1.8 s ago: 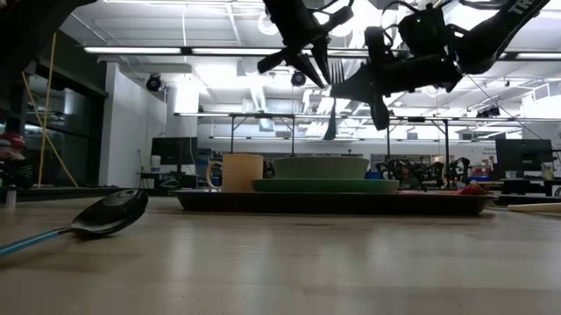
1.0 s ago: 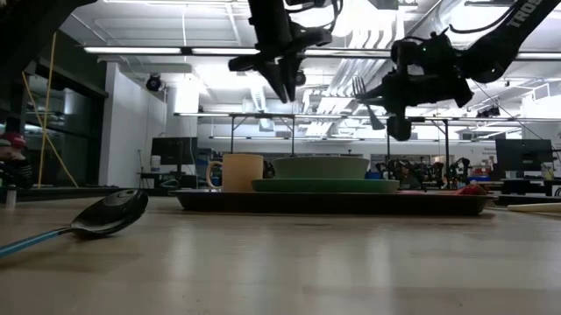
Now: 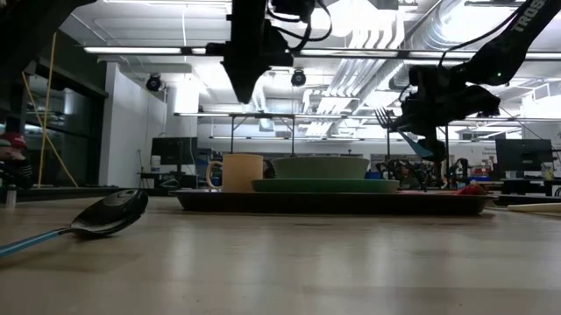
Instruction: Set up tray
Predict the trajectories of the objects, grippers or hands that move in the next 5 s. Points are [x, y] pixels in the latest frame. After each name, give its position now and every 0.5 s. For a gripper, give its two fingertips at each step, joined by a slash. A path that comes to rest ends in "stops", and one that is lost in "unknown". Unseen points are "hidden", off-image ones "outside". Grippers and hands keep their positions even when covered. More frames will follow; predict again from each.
fork with teal handle: [403, 134] [407, 144] [410, 154] [411, 162] [412, 170] [413, 176] [414, 174] [417, 175] [417, 180] [415, 184] [415, 187]
robot's left gripper: [239, 101]/[245, 103] [233, 83]/[239, 85] [210, 93]/[216, 94] [197, 118]/[203, 117] [190, 131]/[196, 130] [190, 132]/[195, 131] [193, 131]/[199, 129] stops
robot's right gripper: [389, 126]/[389, 126] [396, 142]/[396, 142] [394, 147]/[394, 147] [392, 156]/[392, 156] [404, 172]/[404, 172] [403, 174]/[403, 174] [403, 171]/[403, 171] [404, 165]/[404, 165] [401, 185]/[401, 185] [405, 190]/[405, 190] [410, 196]/[410, 196]

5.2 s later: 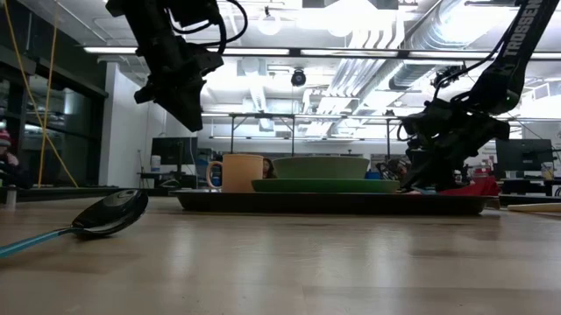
fork with teal handle: [415, 187] [418, 189] [421, 190] [423, 190] stops
knife with cream handle: [529, 207] [529, 207] [523, 207] [513, 206] [503, 206] stops
robot's right gripper: [411, 197]/[411, 197] [412, 197]/[417, 204] [411, 196]/[417, 204] [410, 175]/[414, 182] [404, 151]/[407, 158] [421, 157]/[424, 161] [418, 169]/[423, 173] [414, 196]/[420, 198] [408, 196]/[413, 198] [406, 204]/[412, 206] [409, 207]/[415, 209]

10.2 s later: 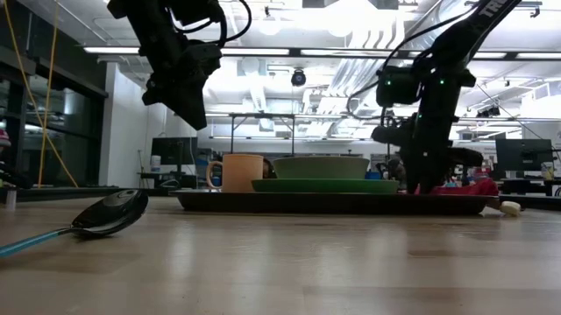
robot's left gripper: [201, 129]/[205, 126] [207, 126]/[212, 123] [206, 123]/[210, 119] [199, 114]/[204, 108] [203, 89]/[209, 79] [212, 61]/[219, 48] [201, 32]/[209, 16] [185, 46]/[198, 26] [89, 24]/outside outside/[21, 119] outside/[41, 128]
robot's right gripper: [410, 197]/[418, 198] [411, 189]/[418, 191] [400, 135]/[406, 140] [426, 77]/[429, 84] [457, 43]/[457, 51] [463, 47]/[462, 56] [446, 65]/[444, 73] [439, 83]/[437, 91] [439, 80]/[437, 87] [442, 75]/[439, 83] [442, 76]/[439, 84]

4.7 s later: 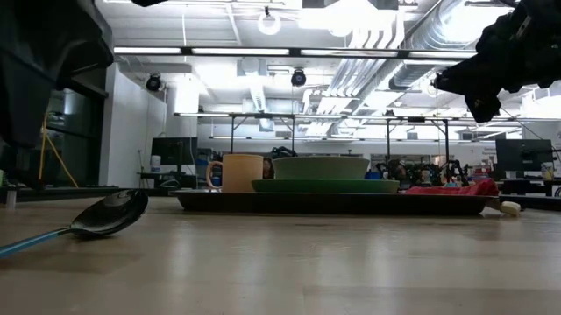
spoon with teal handle: [72, 226] [72, 226] [72, 226] [72, 226] [72, 226] [72, 226] [68, 228] [63, 230] [64, 233] [92, 234] [155, 231]
robot's left gripper: outside/[33, 139] [28, 143]/[67, 129] [35, 147]/[86, 128] [9, 158]/[123, 113] outside/[116, 172] outside/[111, 210] outside/[75, 276] [32, 287]/[53, 283] [54, 284]/[64, 282] [102, 268]/[108, 267] [171, 226]/[175, 224]

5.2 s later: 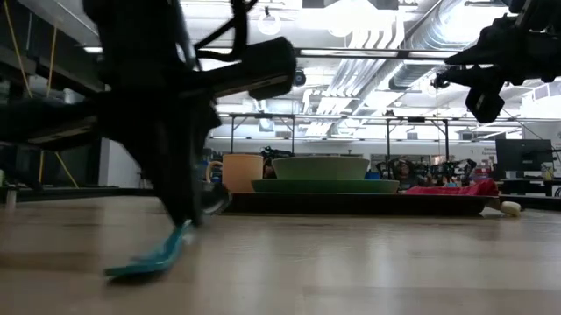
spoon with teal handle: [181, 230] [264, 165] [329, 106] [352, 85] [352, 85] [349, 90] [345, 92] [344, 92] [345, 91] stops
robot's left gripper: [198, 220]/[201, 219] [270, 164]/[273, 162] [333, 111]/[335, 110] [348, 84]/[350, 83] stops
robot's right gripper: [444, 63]/[441, 73] [448, 59]/[444, 70] [448, 55]/[445, 66] [409, 66]/[407, 77] [378, 58]/[375, 85] [343, 58]/[342, 85] [340, 65]/[341, 89] [338, 65]/[339, 85] [336, 70]/[338, 87] [338, 75]/[339, 91] [338, 78]/[339, 87]

